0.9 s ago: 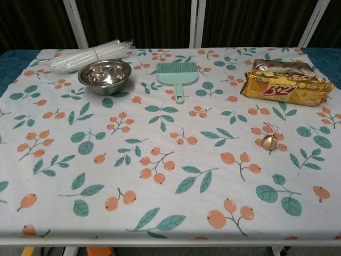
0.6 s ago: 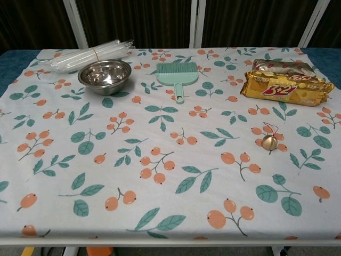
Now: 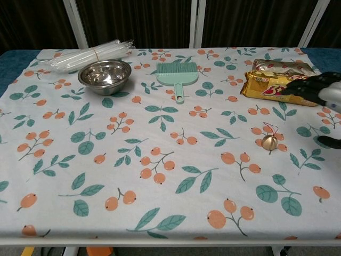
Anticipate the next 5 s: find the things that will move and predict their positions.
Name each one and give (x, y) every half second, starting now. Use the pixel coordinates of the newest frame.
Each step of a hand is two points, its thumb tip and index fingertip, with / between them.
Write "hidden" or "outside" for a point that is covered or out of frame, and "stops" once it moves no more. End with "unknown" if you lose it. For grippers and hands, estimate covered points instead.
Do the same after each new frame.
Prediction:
small brass bell with red string: (270, 142) (270, 142) (270, 142) (270, 142) (270, 142) (270, 143) (270, 143) (270, 143) (270, 143) (270, 140) (276, 115)
right robot hand: (319, 139)/(282, 93) (282, 137)/(250, 104) (270, 138)/(250, 123) (274, 137)/(259, 126) (275, 138)/(264, 131) (276, 138)/(268, 133) (276, 136)/(269, 134) (275, 137)/(270, 134) (274, 137)/(270, 135) (275, 134)/(271, 133) (281, 107)/(277, 107)

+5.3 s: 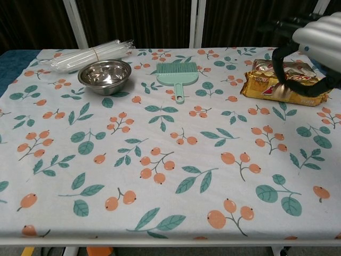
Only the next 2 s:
small brass bell with red string: (281, 92) (295, 90) (285, 119) (284, 130) (286, 133)
right robot hand: (287, 83)/(283, 82) (300, 85)/(295, 84) (292, 113)/(287, 111) (290, 124)/(286, 123) (291, 126)/(287, 125)

